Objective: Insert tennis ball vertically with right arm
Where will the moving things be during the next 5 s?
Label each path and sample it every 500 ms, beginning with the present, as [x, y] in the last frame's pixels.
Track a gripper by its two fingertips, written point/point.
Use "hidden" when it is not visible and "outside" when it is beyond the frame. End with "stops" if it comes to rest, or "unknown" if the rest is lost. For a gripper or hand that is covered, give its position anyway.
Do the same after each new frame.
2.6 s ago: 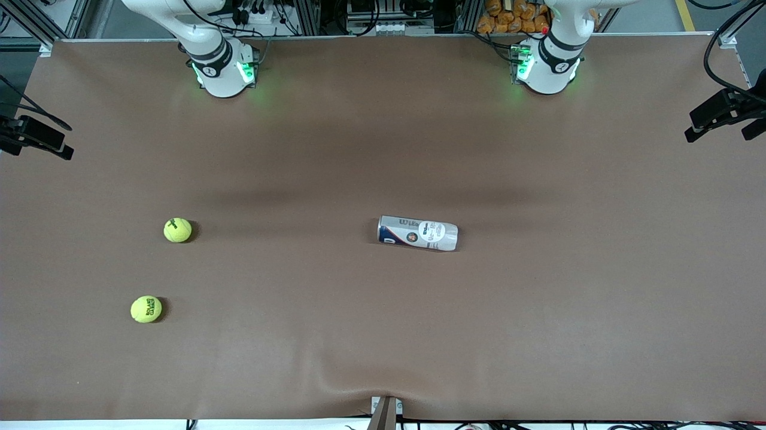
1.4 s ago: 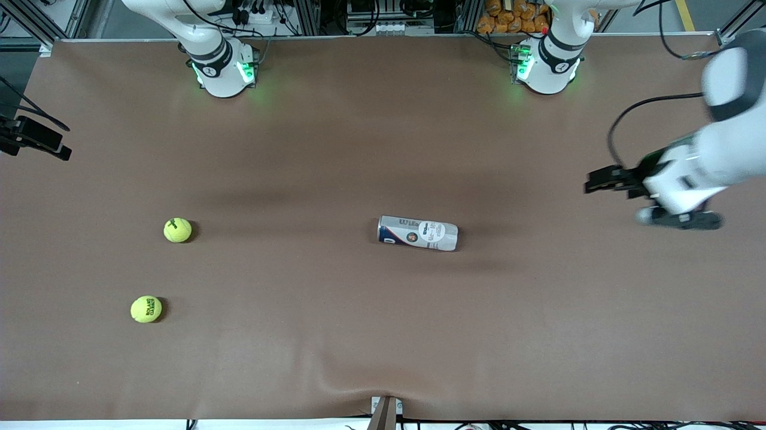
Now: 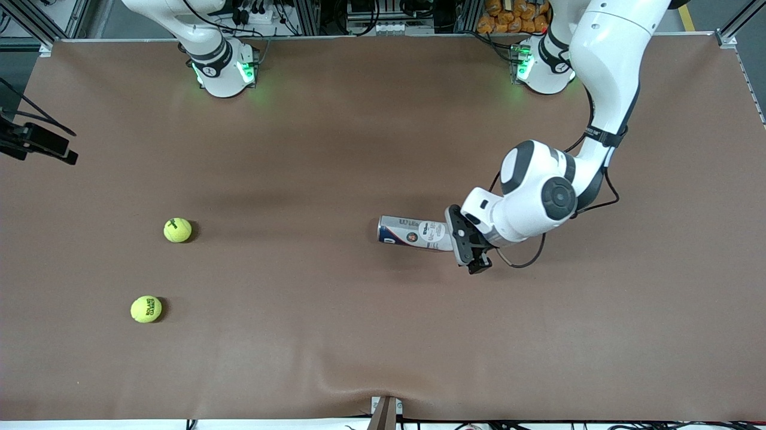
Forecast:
tennis ball can: [418, 233] [415, 233] [412, 233] [408, 233] [408, 232] [406, 234] [388, 232] [363, 226] [353, 222] [355, 220] [352, 211]
yellow tennis ball: [146, 309] [146, 309] [146, 309] [146, 309] [146, 309] [146, 309] [146, 309] [146, 309] [144, 310] [139, 312] [150, 292]
robot's left gripper: [451, 229]/[460, 264] [437, 221]/[442, 253] [430, 225]/[432, 256] [426, 217]/[425, 247] [426, 220]/[425, 249] [429, 231]/[427, 254] [414, 233]/[414, 253] [388, 228]/[391, 250] [366, 221]/[372, 244] [371, 222]/[377, 246] [358, 208]/[359, 231]
robot's right gripper: [28, 156]/[74, 160] [56, 182]/[102, 184] [59, 195]/[103, 198] [77, 210]/[119, 213] [93, 234]/[131, 239] [116, 268]/[150, 273] [121, 272]/[154, 278] [125, 303]/[158, 307] [124, 304]/[155, 308] [129, 307]/[152, 309] [132, 302]/[155, 303]

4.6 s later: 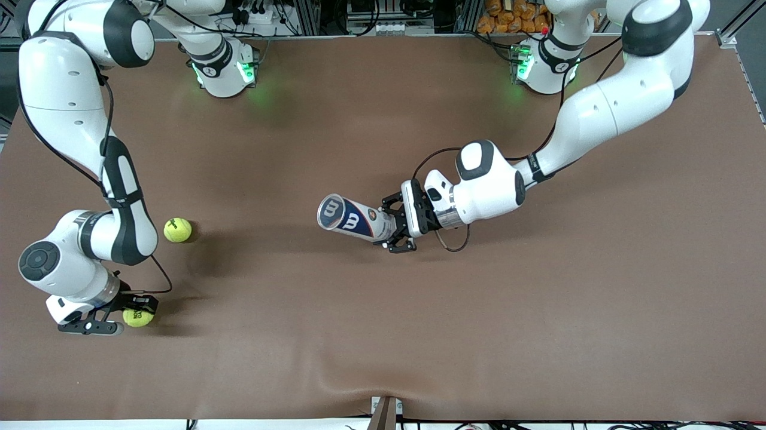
tennis ball can: [356, 220] [351, 207] [353, 202] [378, 192] [378, 194] [375, 197] [371, 198] stops
yellow tennis ball: [138, 313] [155, 283] [185, 233] [245, 194] [228, 203] [210, 213] [230, 208] [261, 198] [301, 194] [343, 190] [362, 188]
robot's left gripper: [369, 219]/[373, 243] [355, 205]/[355, 228] [360, 209]/[360, 231] [378, 199]/[373, 221] [380, 209]/[378, 232] [365, 191]/[362, 214] [367, 200]/[365, 224] stops
robot's right gripper: [127, 310]/[150, 311] [138, 291]/[162, 291] [179, 225]/[200, 229] [234, 184]/[256, 197] [236, 191]/[257, 206] [204, 203]/[224, 216] [208, 202]/[229, 215] [252, 189]/[274, 200] [295, 187]/[317, 199] [338, 178]/[358, 192] [355, 175]/[375, 189]

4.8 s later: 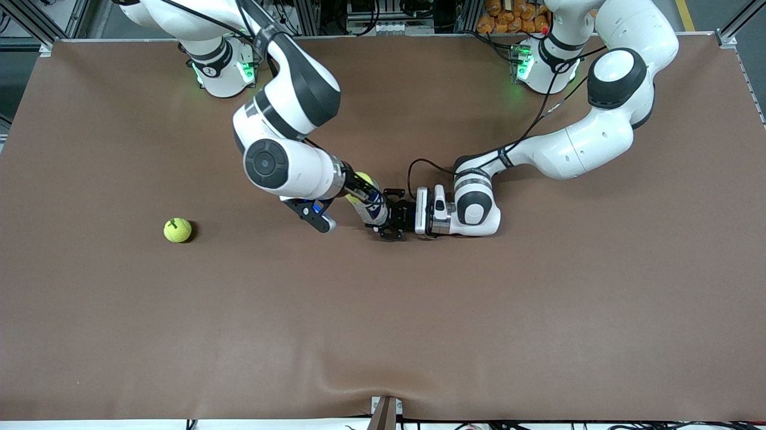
yellow tennis ball: [360, 188] [364, 189] [371, 208] [373, 213] [373, 214] [373, 214] [373, 214] [373, 214] hidden hidden hidden
yellow tennis ball: [177, 229] [177, 229] [177, 229] [177, 229] [177, 229] [174, 229] [174, 229] [190, 215] [262, 198] [347, 183] [364, 188]
robot's right gripper: [351, 176]/[371, 191] [356, 174]/[378, 190] [316, 179]/[346, 200] [193, 194]/[227, 207] [159, 220]/[189, 226] [157, 228]/[186, 231] [162, 228]/[182, 231] [178, 213]/[198, 216] [262, 185]/[283, 195] [342, 174]/[360, 191] [354, 179]/[372, 196]

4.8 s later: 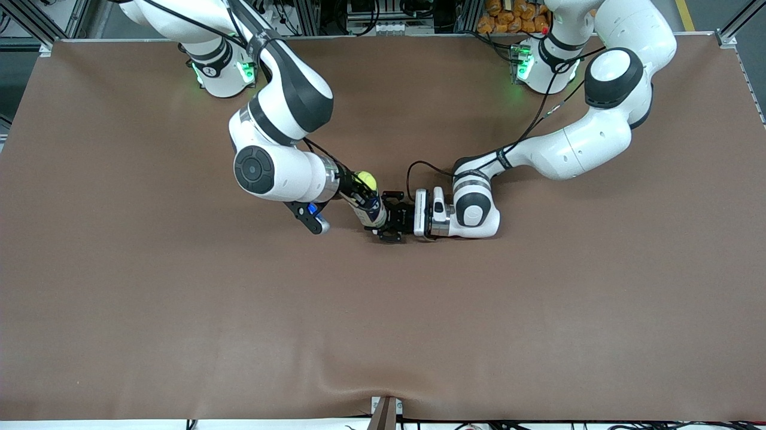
yellow tennis ball: [363, 185] [365, 192] [369, 200] [372, 207] stops
robot's left gripper: [364, 203]/[363, 227] [364, 203]/[363, 227] [365, 203]/[363, 228] [368, 204]/[366, 234] [368, 204]/[366, 235] [374, 205]/[372, 235] [385, 200]/[384, 230] [410, 203]/[410, 234] [447, 210]/[447, 243] [515, 223]/[511, 258] [561, 227]/[562, 265]
robot's right gripper: [355, 177]/[373, 193] [350, 178]/[372, 199] [335, 184]/[361, 207] [255, 194]/[288, 209] [155, 213]/[187, 221] [97, 216]/[133, 220] [45, 203]/[91, 205] [39, 164]/[86, 165] [27, 145]/[72, 148] [16, 140]/[65, 144] [26, 141]/[76, 144]

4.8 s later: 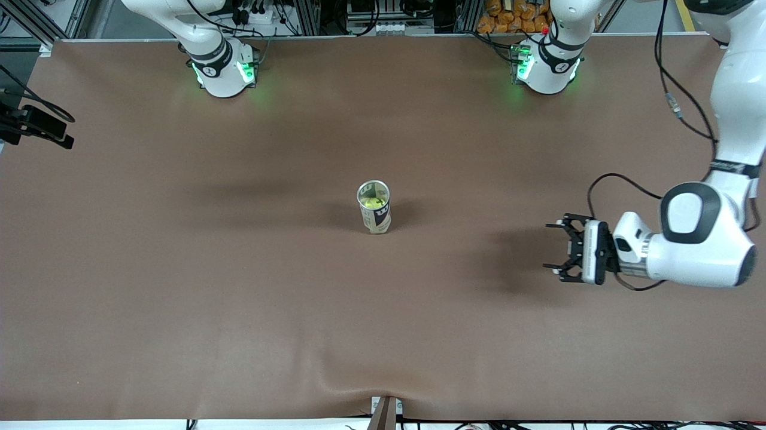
robot's left gripper: [545, 227]/[543, 263] [569, 227]/[572, 265] [573, 224]/[582, 262] [576, 200]/[599, 234] [580, 152]/[623, 161] [691, 127]/[737, 121] [692, 79]/[747, 70] [684, 111]/[737, 103] [664, 131]/[714, 123] stops

